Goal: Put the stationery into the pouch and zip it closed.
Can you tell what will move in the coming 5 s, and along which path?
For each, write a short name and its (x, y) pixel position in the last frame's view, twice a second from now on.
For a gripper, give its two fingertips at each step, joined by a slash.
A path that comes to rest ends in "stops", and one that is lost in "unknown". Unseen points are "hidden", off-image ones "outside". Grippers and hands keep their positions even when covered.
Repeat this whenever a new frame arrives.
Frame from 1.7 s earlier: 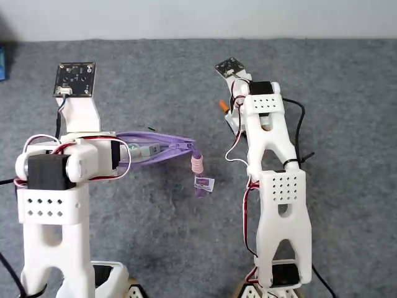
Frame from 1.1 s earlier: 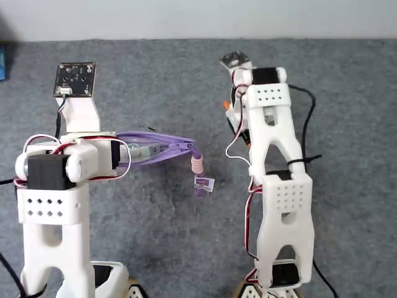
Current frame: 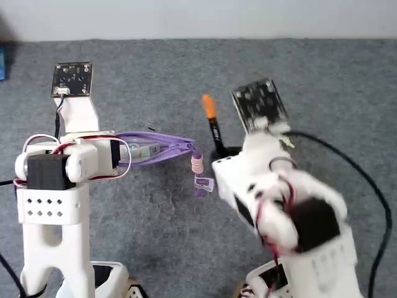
orange and black marker: (221, 149) (179, 124) (150, 110) (143, 128) (139, 152) stops
pale yellow pen: (264, 125) (264, 125) (264, 125) (264, 125) (264, 125) (264, 125) (263, 125) (263, 126) (257, 129) (256, 124) (259, 113)
right gripper: (215, 153)/(225, 149) (172, 126)/(183, 121) (143, 112)/(155, 105) (147, 116)/(158, 108) (197, 108)/(201, 105) (249, 123)/(257, 119) (249, 124)/(260, 118) (249, 125)/(264, 117) (248, 126)/(258, 120) (250, 120)/(256, 117) (254, 108)/(260, 105)

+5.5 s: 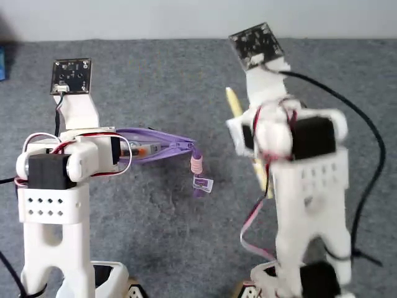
pale yellow pen: (249, 143) (205, 112) (163, 94) (139, 107) (136, 126) (139, 139) (141, 152) stops
right gripper: (241, 130)/(249, 127) (196, 96)/(209, 93) (155, 80)/(168, 75) (131, 101)/(143, 95) (141, 128)/(156, 121) (167, 148)/(188, 141) (192, 168)/(221, 161) (185, 166)/(197, 163) (193, 158)/(213, 154) (192, 158)/(210, 151) (190, 156)/(207, 148)

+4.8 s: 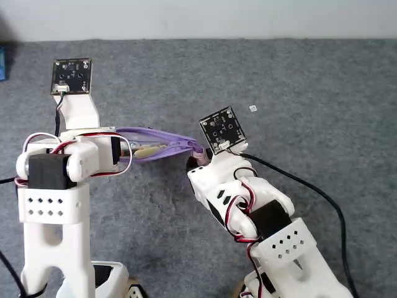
purple mesh zipper pouch: (141, 147) (141, 147) (141, 148) (146, 145) (151, 143) (156, 140) (159, 138) (161, 137) (158, 142) (159, 147) (158, 140)
orange and black marker: (138, 151) (138, 151) (138, 151) (140, 154) (143, 157) (146, 158) (150, 155) (164, 161) (166, 165) (155, 169) (153, 167)
pale yellow pen: (141, 152) (141, 152) (141, 153) (145, 155) (148, 156) (152, 158) (163, 158) (171, 162) (172, 168) (165, 170) (164, 163)
left gripper: (99, 145)/(103, 148) (99, 145)/(103, 148) (99, 145)/(103, 148) (90, 140)/(115, 143) (82, 136)/(128, 137) (69, 132)/(130, 129) (41, 128)/(94, 110) (104, 142)/(158, 139) (116, 144)/(166, 143) (90, 145)/(135, 140) (86, 150)/(130, 151)
right gripper: (191, 158)/(209, 149) (189, 155)/(204, 147) (188, 156)/(202, 150) (187, 131)/(199, 125) (185, 106)/(197, 101) (183, 85)/(194, 79) (176, 79)/(189, 70) (174, 88)/(187, 78) (169, 114)/(182, 106) (163, 125)/(177, 115) (157, 99)/(170, 88)

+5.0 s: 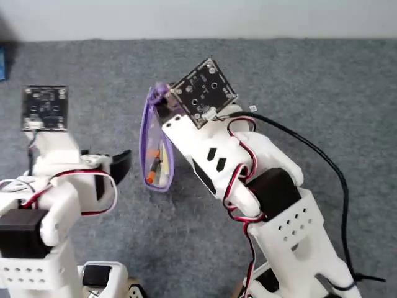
purple mesh zipper pouch: (158, 140) (141, 143) (145, 148) (148, 154) (145, 161) (144, 162) (142, 159) (138, 151) (141, 148) (137, 154) (131, 163)
pale yellow pen: (164, 163) hidden hidden (152, 148) (149, 150) (148, 150) (148, 147) (149, 141) hidden hidden hidden
left gripper: (86, 150)/(130, 151) (125, 140)/(167, 144) (116, 147)/(159, 156) (106, 153)/(150, 167) (76, 162)/(116, 176) (86, 158)/(124, 177) (105, 148)/(142, 168) (118, 141)/(134, 151) (127, 142)/(134, 148) (133, 146)/(155, 160) (140, 147)/(167, 164)
right gripper: (157, 99)/(170, 88) (138, 90)/(149, 81) (154, 111)/(165, 103) (170, 132)/(182, 125) (169, 137)/(179, 129) (165, 137)/(175, 129) (167, 135)/(177, 127) (173, 128)/(183, 121) (179, 122)/(188, 114) (170, 125)/(180, 118) (160, 136)/(169, 128)

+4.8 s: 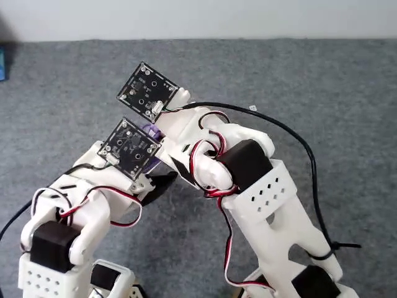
purple mesh zipper pouch: (131, 163) (130, 164) (123, 167) (117, 171) (125, 167) (124, 165) (120, 162) (120, 155) (123, 152) (139, 143) (159, 140)
orange and black marker: hidden hidden hidden hidden hidden hidden (133, 174) (132, 175) (135, 174) (151, 166) (166, 159)
pale yellow pen: hidden hidden hidden hidden hidden hidden hidden (125, 169) (128, 167) (140, 159) (155, 152)
green and white glue stick: hidden hidden hidden hidden hidden hidden hidden hidden (141, 174) (150, 177) (161, 178)
left gripper: (136, 148)/(177, 173) (146, 145)/(153, 150) (136, 145)/(143, 150) (127, 145)/(133, 150) (129, 135)/(143, 141) (124, 132)/(138, 138) (117, 131)/(129, 137) (110, 132)/(120, 136) (109, 134)/(119, 139) (96, 140)/(124, 150) (76, 151)/(119, 159)
right gripper: (159, 137)/(168, 129) (161, 135)/(170, 127) (167, 127)/(176, 119) (174, 118)/(182, 110) (168, 122)/(177, 114) (163, 121)/(172, 113) (159, 120)/(168, 112) (158, 104)/(167, 97) (169, 92)/(177, 85) (191, 86)/(199, 80) (217, 100)/(226, 94)

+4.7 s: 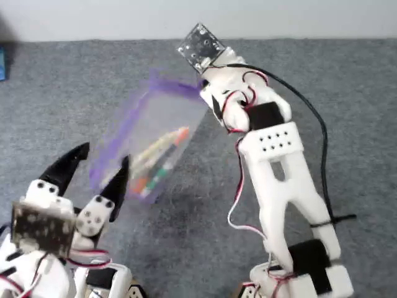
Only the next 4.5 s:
purple mesh zipper pouch: (149, 138) (166, 141) (183, 144) (200, 147) stops
orange and black marker: (161, 160) (169, 158) (177, 155) (185, 153) stops
pale yellow pen: (148, 155) (159, 151) (171, 148) (182, 144) stops
green and white glue stick: (157, 179) (163, 177) (169, 175) (176, 173) stops
left gripper: (87, 143)/(127, 156) (69, 155)/(113, 161) (51, 167)/(99, 166) (32, 179)/(85, 171) (45, 180)/(68, 175) (62, 186)/(69, 185) (84, 183)/(90, 183) (111, 185)/(117, 185) (115, 190)/(121, 191) (115, 190)/(121, 191)
right gripper: (203, 86)/(210, 79) (226, 109)/(236, 104) (249, 133)/(262, 128) (272, 156)/(288, 153) (271, 178)/(286, 175) (265, 198)/(272, 197) (260, 214)/(267, 213) (257, 220)/(264, 219) stops

